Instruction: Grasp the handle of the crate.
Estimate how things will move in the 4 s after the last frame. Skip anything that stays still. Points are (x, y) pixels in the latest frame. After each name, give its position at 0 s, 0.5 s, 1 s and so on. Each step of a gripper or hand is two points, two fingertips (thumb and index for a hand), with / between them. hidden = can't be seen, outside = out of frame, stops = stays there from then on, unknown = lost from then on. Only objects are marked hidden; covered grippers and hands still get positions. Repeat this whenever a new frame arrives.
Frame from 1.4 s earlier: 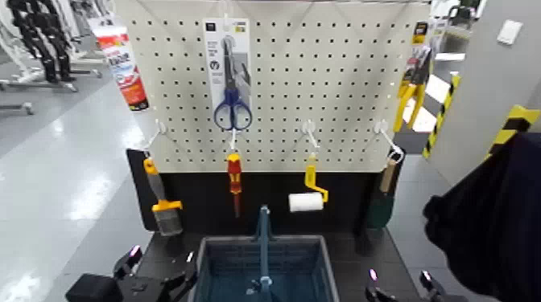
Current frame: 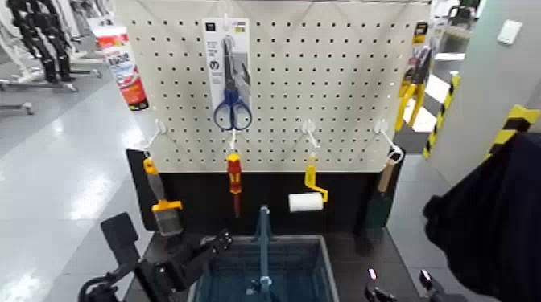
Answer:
human hand: outside outside outside outside (513, 256)/(522, 269) (494, 240)/(500, 252) (512, 256)/(521, 270) (515, 261)/(523, 275) (518, 266)/(526, 279)
robot's left gripper: (201, 238)/(230, 229) (232, 248)/(246, 230) (248, 243)/(252, 220) (260, 241)/(262, 218) (273, 236)/(273, 227) (275, 232)/(274, 230) (276, 229)/(276, 227) (277, 233)/(276, 231) (282, 248)/(281, 246)

